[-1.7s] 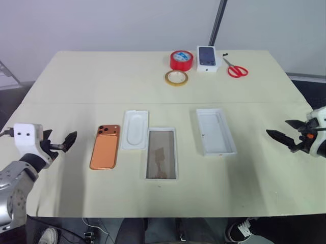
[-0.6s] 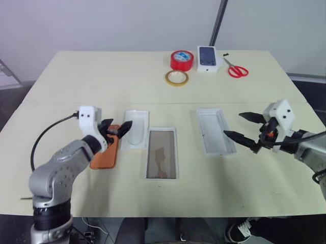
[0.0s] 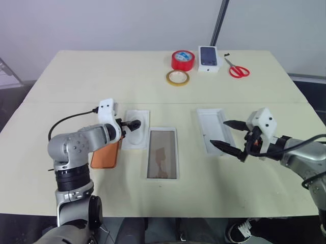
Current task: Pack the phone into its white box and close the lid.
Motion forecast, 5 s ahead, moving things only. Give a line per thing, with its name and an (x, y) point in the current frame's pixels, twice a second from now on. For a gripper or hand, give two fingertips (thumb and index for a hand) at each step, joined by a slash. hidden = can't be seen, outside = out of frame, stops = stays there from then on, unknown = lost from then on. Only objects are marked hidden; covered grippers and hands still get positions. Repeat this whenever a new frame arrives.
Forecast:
white moulded insert tray: (135, 130) (138, 130) (138, 127) (133, 122) (128, 118) (130, 116) (143, 118) (152, 123) (160, 129) (163, 130) (163, 129)
white box base with brown interior: (162, 154) (165, 154) (166, 154) (166, 154) (166, 146) (166, 132) (166, 128) stops
left gripper: (141, 121)/(134, 125) (136, 125)/(136, 130) (131, 124)/(133, 129) (124, 119)/(125, 123) (119, 115)/(121, 119) (121, 113)/(122, 118) (136, 112)/(135, 118) (146, 110)/(143, 115) (156, 108)/(151, 112) (144, 125)/(136, 121) (133, 160)/(123, 143)
right gripper: (209, 141)/(223, 123) (198, 163)/(206, 139) (186, 182)/(189, 153) (175, 187)/(176, 162) (169, 174)/(171, 163) (169, 157)/(170, 149) (172, 150)/(173, 130) (175, 139)/(177, 126) (179, 129)/(181, 122) (172, 122)/(173, 120) (165, 123)/(166, 121)
human hand: outside outside (318, 93)/(318, 87) outside outside (308, 87)/(309, 84) outside outside outside outside outside

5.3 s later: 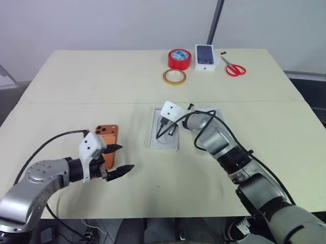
white moulded insert tray: (165, 128) (163, 128) (164, 127) (164, 126) (164, 126) (165, 133) (166, 137) (168, 137) stops
white box base with brown interior: (165, 129) (163, 129) (164, 128) (164, 127) (164, 127) (165, 134) (166, 138) (168, 138) stops
orange phone: (105, 146) (102, 148) (102, 148) (102, 148) (102, 148) (102, 148) (104, 148) (111, 147) (117, 147) (132, 148) (139, 148)
left gripper: (134, 165)/(123, 146) (138, 163)/(124, 145) (138, 162)/(125, 144) (132, 155)/(118, 139) (128, 159)/(116, 141) (127, 162)/(114, 143) (126, 160)/(113, 145) (126, 153)/(112, 147) (125, 147)/(111, 149) (134, 146)/(122, 150) (138, 146)/(127, 151)
right gripper: (163, 124)/(164, 121) (163, 124)/(164, 122) (159, 122)/(160, 120) (164, 132)/(165, 128) (164, 148)/(166, 136) (169, 157)/(170, 150) (167, 159)/(167, 156) (154, 154)/(154, 151) (141, 149)/(141, 146) (137, 147)/(137, 144) (142, 148)/(142, 145)

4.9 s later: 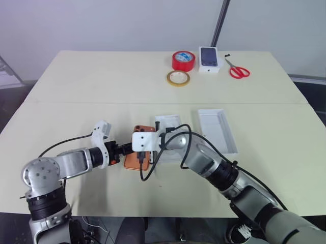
orange phone: (140, 148) (135, 149) (135, 149) (135, 149) (135, 149) (136, 149) (135, 149) (133, 148) (130, 147) (129, 146) (128, 143)
left gripper: (139, 145)/(128, 150) (133, 149)/(123, 153) (130, 149)/(123, 153) (126, 150)/(122, 153) (124, 150)/(122, 152) (125, 149)/(123, 152) (127, 149)/(124, 152) (132, 146)/(124, 151) (138, 144)/(124, 150) (135, 145)/(124, 150) (128, 142)/(125, 145)
right gripper: (139, 147)/(139, 145) (156, 150)/(156, 148) (154, 151)/(154, 148) (152, 151)/(151, 148) (150, 150)/(149, 148) (148, 148)/(147, 145) (151, 149)/(150, 147) (147, 149)/(146, 147) (143, 149)/(142, 146) stops

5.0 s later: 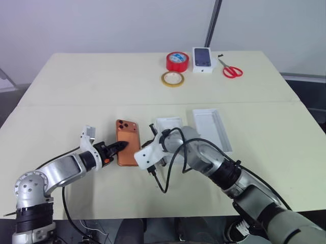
white moulded insert tray: (171, 139) (181, 139) (176, 139) hidden hidden hidden hidden hidden hidden hidden hidden
white box base with brown interior: (171, 140) (181, 140) (176, 140) (176, 140) (176, 140) (180, 140) (198, 149) (197, 149) stops
orange phone: (128, 143) (148, 120) (175, 134) (175, 139) (176, 139) (180, 139) (198, 148) (196, 148) stops
white box lid with orange phone picture: (212, 132) (222, 134) (218, 132) (218, 132) (218, 132) (220, 132) (229, 132) (226, 131) (225, 129) (224, 124) (202, 122)
left gripper: (128, 142)/(125, 145) (147, 119)/(144, 124) (175, 133)/(172, 136) (168, 130)/(160, 134) (156, 141)/(154, 142) (166, 140)/(164, 142) (182, 149)/(181, 151) (169, 143)/(167, 145) (159, 147)/(158, 149) (159, 151)/(157, 153) (152, 138)/(151, 139)
right gripper: (142, 147)/(142, 145) (171, 133)/(172, 132) (193, 128)/(193, 127) (198, 130)/(199, 128) (203, 135)/(204, 133) (194, 143)/(194, 141) (212, 154)/(212, 150) (213, 147)/(217, 136) (212, 140)/(219, 129) (214, 132)/(222, 126) (193, 125)/(199, 125)

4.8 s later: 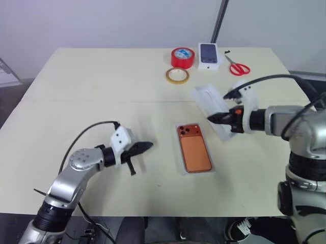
white box base with brown interior: (196, 149) (193, 149) (194, 149) (196, 149) (199, 148) (203, 147) stops
white box lid with orange phone picture: (215, 113) (182, 135) (182, 145) (196, 147) (199, 146) (203, 146) stops
left gripper: (153, 143)/(152, 145) (151, 129)/(150, 131) (172, 128)/(170, 130) (191, 133)/(190, 134) (189, 137)/(188, 138) (188, 141)/(186, 142) (188, 142)/(186, 143) (194, 138)/(193, 139) (183, 133)/(181, 134) (144, 127)/(142, 128) (120, 123)/(119, 125)
right gripper: (207, 118)/(213, 117) (171, 134)/(178, 136) (181, 131)/(188, 133) (212, 125)/(218, 127) (213, 131)/(218, 131) (215, 136)/(217, 135) (215, 144)/(216, 142) (212, 155)/(214, 153) (216, 154)/(217, 153) (228, 136)/(229, 134) (235, 125)/(236, 124)

